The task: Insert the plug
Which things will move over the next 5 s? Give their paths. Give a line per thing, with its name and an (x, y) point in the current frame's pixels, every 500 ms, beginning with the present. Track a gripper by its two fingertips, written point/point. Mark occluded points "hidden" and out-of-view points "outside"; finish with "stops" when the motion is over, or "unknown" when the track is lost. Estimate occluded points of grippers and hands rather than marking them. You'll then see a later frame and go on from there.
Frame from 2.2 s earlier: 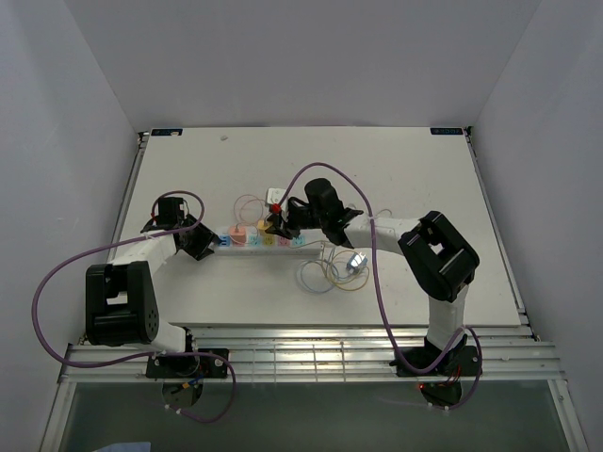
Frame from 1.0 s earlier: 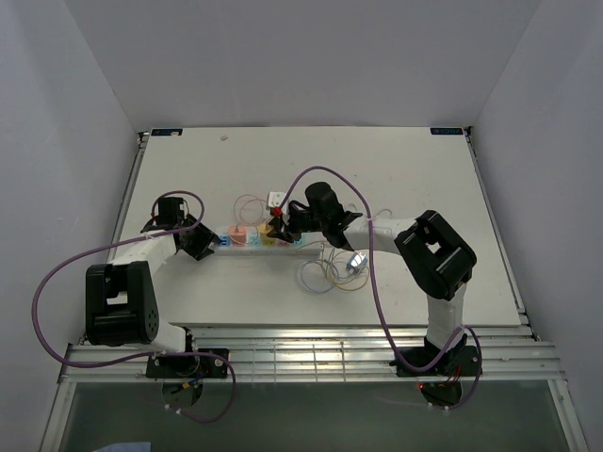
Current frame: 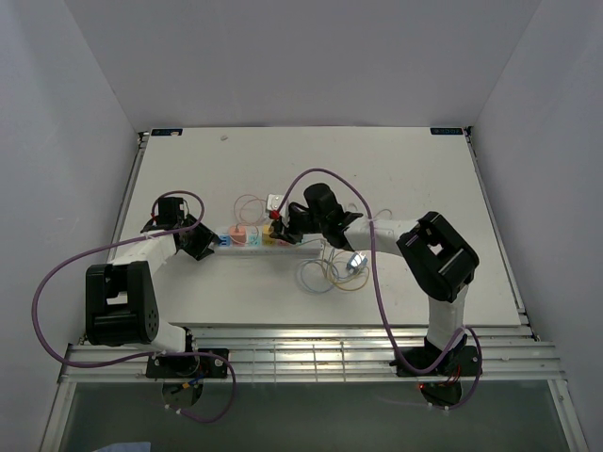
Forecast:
white power strip: (269, 241) (269, 239) (269, 239) (266, 238) (265, 239) (263, 240) (260, 243) (258, 244) stops
yellow plug: (270, 234) (266, 232) (267, 232) (264, 230) (266, 232) (262, 232) (259, 235) (257, 237) (255, 239) stops
pink plug: (237, 234) (237, 234) (236, 234) (235, 232) (234, 231) (232, 231) (229, 229) (227, 229) stops
blue plug: (357, 263) (357, 263) (357, 263) (356, 263) (356, 264) (355, 265) (354, 268) (353, 270) (353, 274) stops
robot's right gripper: (271, 234)/(272, 225) (265, 234)/(267, 225) (268, 233)/(270, 224) (263, 232)/(266, 223) (266, 233)/(269, 225) (264, 237)/(267, 229) (259, 238)/(263, 231) (255, 240)/(260, 232) stops

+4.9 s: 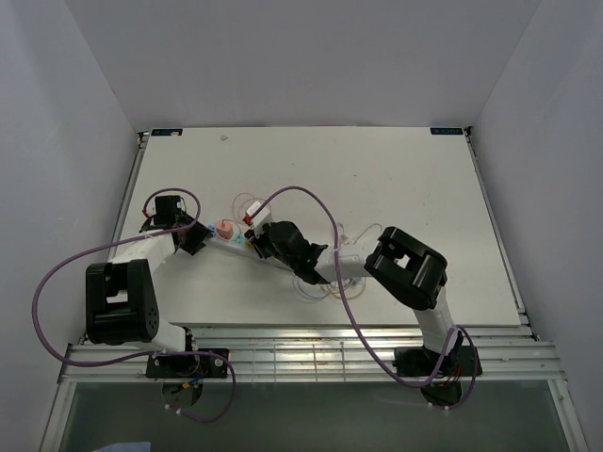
robot's left gripper: (204, 245)/(211, 235) (207, 247)/(214, 237) (210, 258)/(218, 248) (194, 236)/(211, 212) (183, 224)/(203, 199) (180, 228)/(203, 205) (183, 240)/(207, 220) (190, 250)/(214, 230) (192, 253)/(216, 234) stops
robot's right gripper: (252, 244)/(259, 237) (250, 243)/(257, 236) (255, 244)/(262, 238) (263, 251)/(273, 239) (273, 268)/(292, 244) (294, 255)/(317, 232) (357, 276)/(387, 275) (364, 271)/(393, 280) (351, 270)/(380, 282) (352, 276)/(372, 284) (361, 271)/(376, 276)

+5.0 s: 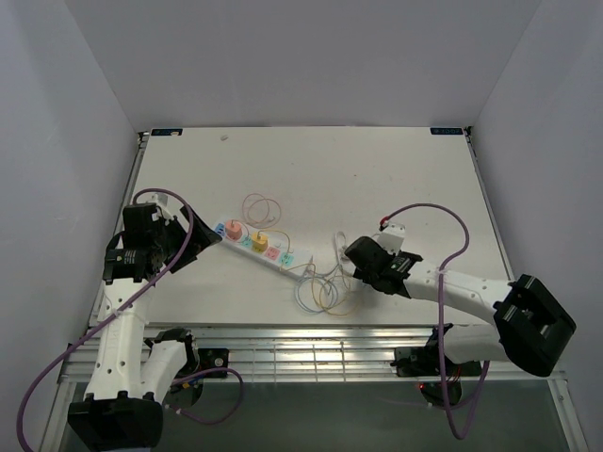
blue plug: hidden hidden (411, 108) (312, 227) (307, 233) (307, 232) (304, 230) (300, 221) (294, 211) stops
robot's left gripper: (196, 255)/(220, 237) (207, 230)/(227, 214) (224, 221)/(241, 207) (273, 223)/(289, 215) (287, 230)/(303, 225) (301, 233)/(308, 231) (299, 234)/(305, 232) (295, 224)/(301, 221) (290, 212)/(295, 208) stops
robot's right gripper: (362, 268)/(377, 273) (413, 138)/(434, 140) (386, 115)/(408, 100) (308, 237)/(310, 218) (301, 244)/(301, 225) (298, 242)/(298, 223) (300, 248)/(306, 213) (316, 258)/(328, 234) (300, 249)/(307, 240) (300, 227)/(304, 223) (296, 223)/(303, 221)

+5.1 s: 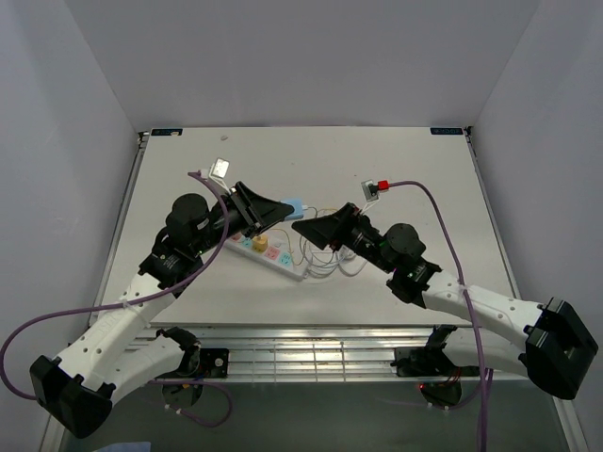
blue plug: (292, 209) (289, 208) (290, 207) (292, 204) (323, 196) (430, 137) (565, 68) (383, 127) (304, 233) (285, 253) (285, 248)
robot's left gripper: (289, 211)/(293, 207) (287, 210)/(291, 206) (288, 210)/(291, 207) (287, 207)/(291, 203) (276, 220)/(291, 208) (259, 216)/(278, 202) (259, 220)/(280, 205) (245, 242)/(270, 225) (222, 261)/(245, 240) stops
robot's right gripper: (294, 222)/(302, 220) (294, 212)/(298, 211) (292, 208)/(294, 207) (293, 205)/(294, 204) (321, 203)/(326, 200) (420, 141)/(432, 142) outside (362, 138)/(374, 131) (301, 238)/(304, 228) (280, 260)/(283, 252) (283, 248)/(288, 240)

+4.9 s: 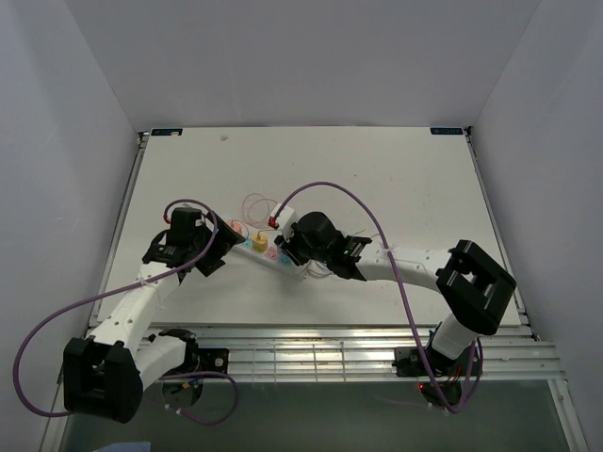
robot's right gripper: (282, 249)/(288, 241) (282, 249)/(287, 241) (284, 250)/(289, 243) (290, 254)/(295, 246) (289, 255)/(294, 247) (292, 254)/(297, 247) (291, 255)/(296, 247) (291, 255)/(296, 247) (290, 259)/(294, 250) (282, 255)/(287, 247) (282, 255)/(287, 247)

